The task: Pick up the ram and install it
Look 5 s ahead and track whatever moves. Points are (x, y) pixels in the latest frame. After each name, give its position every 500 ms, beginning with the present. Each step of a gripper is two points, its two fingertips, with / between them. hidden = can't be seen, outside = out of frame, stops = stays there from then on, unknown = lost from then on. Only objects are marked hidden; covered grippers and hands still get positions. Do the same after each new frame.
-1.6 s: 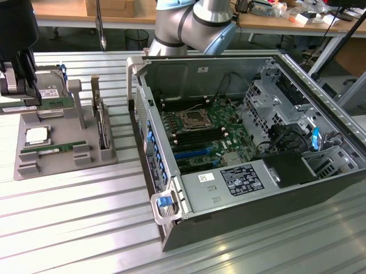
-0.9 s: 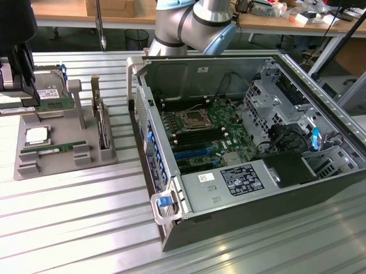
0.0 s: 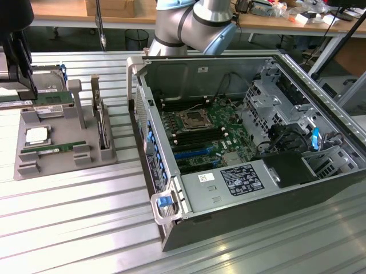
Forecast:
green RAM stick: (26, 101) (34, 101) (45, 100) (51, 99) (55, 99) (59, 99) (63, 98) (68, 98) (72, 98) (77, 97) (82, 97)
gripper: (30, 97)/(30, 98) (36, 97)/(36, 98) (45, 96)/(45, 97) (57, 95)/(57, 96) (60, 95)/(60, 96) (65, 95)/(65, 96) (69, 95)/(69, 95) (74, 94)/(74, 95) (79, 94)/(79, 95) (82, 94)/(82, 95) (86, 93)/(86, 94)

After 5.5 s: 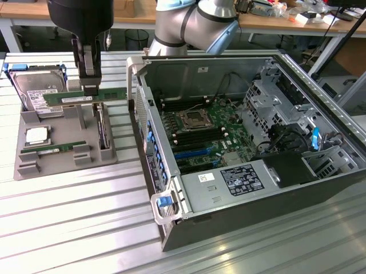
green RAM stick: (86, 96) (91, 96) (96, 96) (101, 96) (109, 95) (117, 95) (125, 94) (133, 94) (137, 93) (142, 93) (147, 92)
gripper: (91, 93)/(91, 94) (97, 93)/(97, 94) (101, 92)/(101, 93) (106, 92)/(106, 93) (112, 91)/(113, 92) (122, 91)/(122, 92) (131, 90)/(131, 91) (137, 90)/(137, 91) (142, 89)/(142, 90) (146, 89)/(146, 90) (151, 89)/(151, 90)

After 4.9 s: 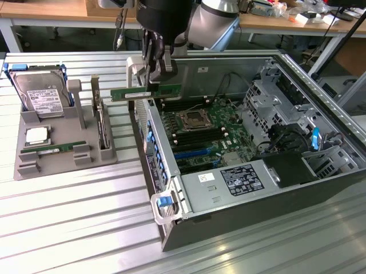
green RAM stick: (146, 92) (151, 92) (156, 92) (161, 92) (165, 91) (168, 91) (172, 91) (175, 91) (178, 91) (181, 91) (184, 90)
gripper: (149, 89)/(150, 90) (155, 89)/(156, 89) (160, 88)/(160, 89) (165, 88)/(166, 89) (169, 88)/(170, 88) (172, 87)/(173, 88) (175, 87)/(176, 88) (179, 87)/(179, 88) (182, 87)/(183, 88) (185, 87)/(186, 87) (188, 86)/(188, 87)

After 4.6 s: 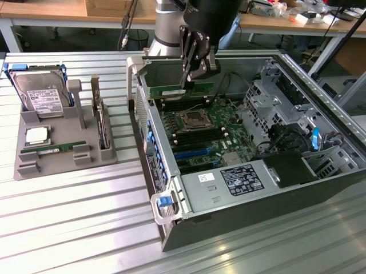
green RAM stick: (181, 91) (185, 90) (188, 90) (192, 90) (195, 90) (198, 90) (202, 89) (206, 89) (210, 89) (215, 89) (220, 89)
gripper: (186, 87)/(186, 87) (188, 86)/(189, 87) (193, 86)/(193, 87) (197, 86)/(197, 87) (199, 86)/(199, 87) (201, 86)/(202, 86) (205, 85)/(206, 86) (211, 85)/(211, 86) (215, 85)/(215, 85) (219, 84)/(220, 85) (224, 84)/(225, 85)

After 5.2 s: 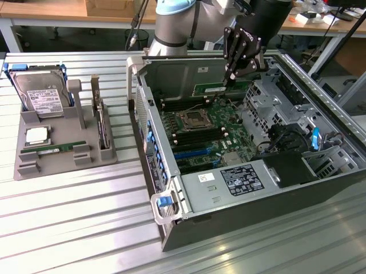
green RAM stick: (222, 88) (225, 88) (229, 88) (233, 87) (233, 87) (231, 88) (228, 88) (224, 90) (222, 91) (221, 92) (220, 94)
gripper: (227, 84)/(227, 85) (230, 84)/(230, 84) (234, 83)/(234, 84) (238, 83)/(238, 84) (238, 83)/(238, 84) (238, 83)/(238, 84) (233, 84)/(234, 84) (228, 85)/(229, 86) (227, 86)/(227, 87) (225, 88)/(226, 89) (224, 89)/(225, 90)

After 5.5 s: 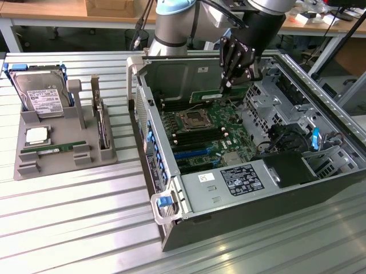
green RAM stick: (219, 95) (218, 97) (218, 98) (217, 100) (217, 101) (216, 103) (215, 105) (214, 107) (213, 109) (213, 111) (212, 113)
gripper: (223, 91)/(223, 92) (222, 93)/(223, 93) (221, 94)/(222, 95) (221, 95)/(221, 96) (220, 97)/(220, 98) (219, 99)/(220, 100) (218, 101)/(219, 102) (218, 103)/(218, 104) (217, 106)/(217, 106) (216, 107)/(217, 108) (216, 109)/(216, 110)

